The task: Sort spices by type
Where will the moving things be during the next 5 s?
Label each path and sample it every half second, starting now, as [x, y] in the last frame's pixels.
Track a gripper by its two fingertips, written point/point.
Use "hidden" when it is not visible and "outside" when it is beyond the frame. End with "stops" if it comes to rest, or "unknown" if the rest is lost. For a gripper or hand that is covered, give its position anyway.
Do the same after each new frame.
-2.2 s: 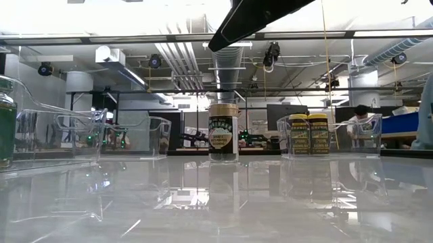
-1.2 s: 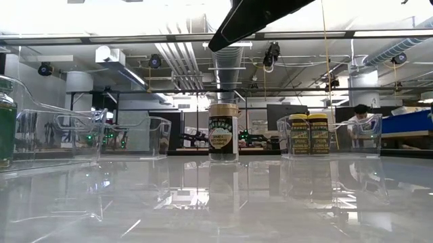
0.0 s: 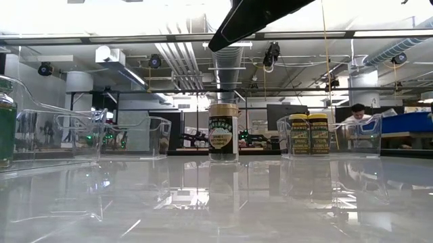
glass spice jar with green label: [3, 123] [3, 123] [3, 123] [3, 123] [3, 123] [3, 123] [6, 123] [10, 123] [14, 123] stops
glass spice jar with green label: hidden hidden [11, 14] [13, 34] [15, 55] hidden hidden hidden hidden hidden hidden
robot's left gripper: outside outside outside [12, 22]/outside [19, 54]/outside outside outside outside outside outside outside
robot's right gripper: [226, 40]/[213, 49] [224, 38]/[215, 51] [220, 34]/[217, 53] [218, 31]/[219, 55] [211, 49]/[215, 68] [212, 60]/[215, 76] stops

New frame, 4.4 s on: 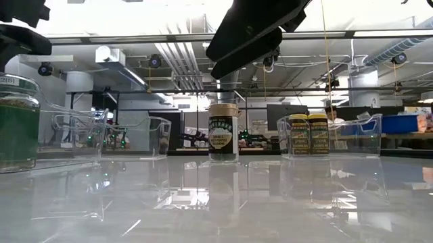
glass spice jar with green label: [16, 123] [16, 123] [15, 123] [14, 122] [13, 122] [12, 122] [11, 122] [9, 122] [6, 122] stops
robot's left gripper: outside outside outside outside [54, 78]/[26, 74] [69, 100]/[46, 100] [61, 104]/[36, 100] [52, 104]/[25, 98] [42, 104]/[13, 96] [40, 101]/[11, 92] [64, 69]/[49, 63]
robot's right gripper: [212, 60]/[215, 76] [212, 60]/[215, 76] [212, 61]/[215, 76] [212, 61]/[215, 76] [212, 61]/[215, 76] [213, 61]/[215, 76] [213, 61]/[215, 76] [213, 62]/[215, 76] [213, 62]/[215, 76] [214, 64]/[216, 77] [220, 56]/[220, 65]

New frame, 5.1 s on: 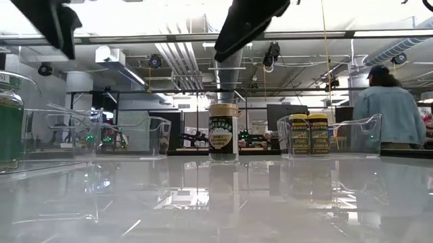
gold-lidded seasoning jar with black label: [223, 133] [223, 133] [223, 133] [223, 133] [223, 133] [223, 133] [223, 133] [223, 133] [221, 133] [214, 133] [207, 133]
robot's left gripper: [71, 61]/[58, 52] outside [96, 32]/[79, 21] [97, 56]/[82, 54] [102, 58]/[88, 63] [103, 53]/[89, 56] [102, 54]/[88, 57] [102, 55]/[88, 57] [102, 55]/[88, 57] [103, 58]/[88, 61] [119, 50]/[111, 49]
robot's right gripper: [219, 53]/[219, 60] [219, 81]/[227, 83] [216, 84]/[227, 87] [220, 62]/[232, 72] [221, 84]/[231, 87] [217, 94]/[227, 96] [217, 92]/[228, 94] [249, 100]/[254, 100] [243, 115]/[246, 112] [213, 105]/[219, 108] [210, 88]/[216, 94]

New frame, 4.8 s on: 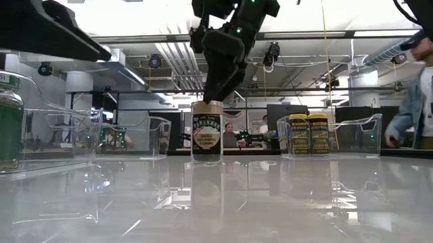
gold-lidded seasoning jar with black label: [207, 133] [207, 133] [207, 133] [207, 133] [207, 133] [207, 133] [208, 133] [207, 132] [207, 132] [176, 80] [150, 86]
robot's left gripper: [110, 60]/[99, 61] [142, 61]/[139, 61] [189, 67]/[185, 63] [210, 89]/[209, 82] [218, 110]/[218, 106] [217, 112]/[215, 110] [216, 120]/[212, 118] [216, 120]/[212, 119] [214, 119]/[209, 118] [182, 71]/[178, 69] [152, 78]/[153, 77]
robot's right gripper: [208, 100]/[214, 105] [222, 74]/[225, 81] [254, 66]/[251, 74] [274, 75]/[268, 82] [282, 81]/[273, 87] [284, 81]/[277, 88] [289, 75]/[281, 82] stops

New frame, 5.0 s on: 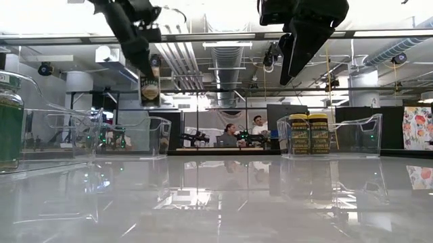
gold-lidded seasoning jar with black label: [150, 86] [148, 107] [147, 125] [149, 130] [147, 135] stops
robot's left gripper: [152, 78]/[153, 77] [152, 103]/[151, 103] [152, 116]/[149, 116] [153, 124]/[149, 122] [154, 127]/[149, 126] [152, 128]/[147, 127] [152, 127]/[146, 126] [153, 115]/[148, 112] [174, 75]/[171, 65] [176, 20]/[163, 0] outside
robot's right gripper: [291, 76]/[283, 84] [291, 76]/[283, 84] [292, 79]/[284, 86] [295, 88]/[287, 94] [291, 87]/[283, 92] [291, 87]/[283, 92] [291, 87]/[283, 93] [292, 85]/[283, 91] [303, 52]/[296, 65] [305, 56]/[298, 69] [294, 25]/[285, 49]

